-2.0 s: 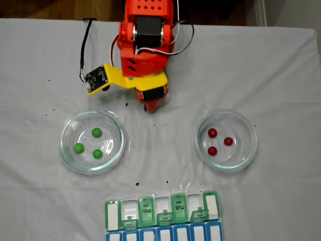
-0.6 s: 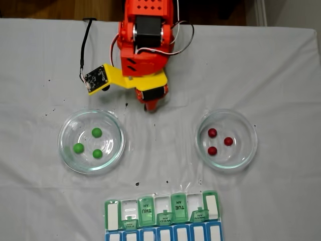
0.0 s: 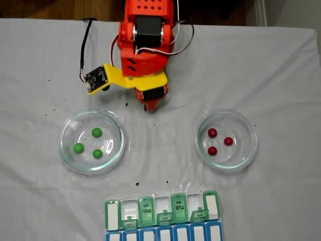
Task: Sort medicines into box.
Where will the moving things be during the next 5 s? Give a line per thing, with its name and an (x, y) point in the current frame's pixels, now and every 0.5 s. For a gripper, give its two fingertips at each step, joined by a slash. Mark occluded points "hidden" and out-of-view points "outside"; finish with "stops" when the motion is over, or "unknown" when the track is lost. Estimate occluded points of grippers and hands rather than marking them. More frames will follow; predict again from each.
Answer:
gripper: (144, 104)/(144, 104) (144, 104)/(144, 104) (144, 104)/(144, 104) (144, 104)/(144, 104) (164, 95)/(164, 95) (180, 98)/(180, 98) (197, 123)/(197, 123) (216, 135)/(216, 135) (216, 124)/(216, 124) (221, 133)/(221, 133) (225, 131)/(233, 139)

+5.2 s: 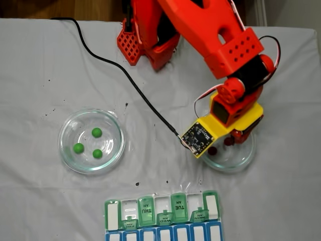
red pill: (212, 151) (212, 151) (212, 151) (212, 151) (213, 150) (212, 150) (212, 149) (212, 147) (211, 140) (208, 129) (209, 128)
gripper: (222, 131)/(232, 140) (223, 131)/(233, 141) (224, 135)/(235, 146) (221, 135)/(232, 147) (220, 130)/(232, 142) (216, 125)/(225, 135) (217, 122)/(226, 131) (218, 122)/(225, 130) (221, 116)/(229, 125) (219, 110)/(225, 118) (221, 109)/(224, 113)

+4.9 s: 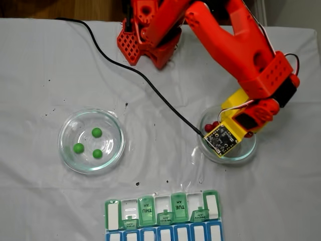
gripper: (220, 109)/(224, 113) (223, 119)/(227, 123) (218, 136)/(222, 140) (205, 170)/(210, 174) (202, 192)/(207, 197) (197, 197)/(201, 202) (195, 203)/(200, 208) (196, 207)/(206, 215) (195, 199)/(206, 209) (192, 181)/(192, 181) (209, 143)/(209, 143)

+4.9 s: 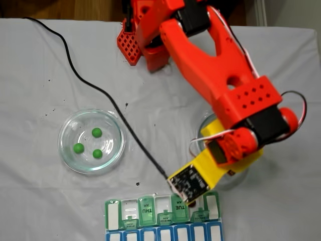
gripper: (208, 149)/(208, 149) (210, 122)/(211, 124) (216, 130)/(223, 140) (215, 119)/(223, 132) (210, 118)/(217, 130) (210, 115)/(217, 127) (209, 111)/(217, 122) (211, 106)/(218, 116) (209, 104)/(215, 112) (205, 102)/(208, 106) (209, 105)/(212, 109)

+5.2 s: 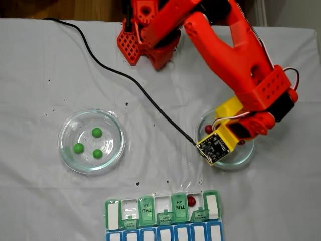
gripper: (212, 113)/(216, 117) (219, 128)/(223, 134) (201, 163)/(204, 169) (162, 185)/(165, 191) (160, 206)/(163, 213) (163, 194)/(166, 200) (169, 192)/(173, 198) (160, 201)/(164, 207) (159, 203)/(163, 208) (157, 203)/(166, 214) (161, 197)/(166, 204)

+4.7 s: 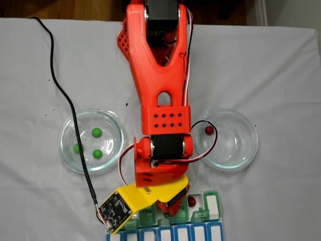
gripper: (157, 202)/(167, 214) (169, 193)/(169, 194) (216, 140)/(216, 140) (211, 124)/(218, 128) (205, 130)/(214, 134) (199, 121)/(208, 127) (199, 115)/(210, 125) (196, 116)/(207, 127) (193, 110)/(203, 121) (192, 109)/(200, 117) (192, 109)/(195, 112)

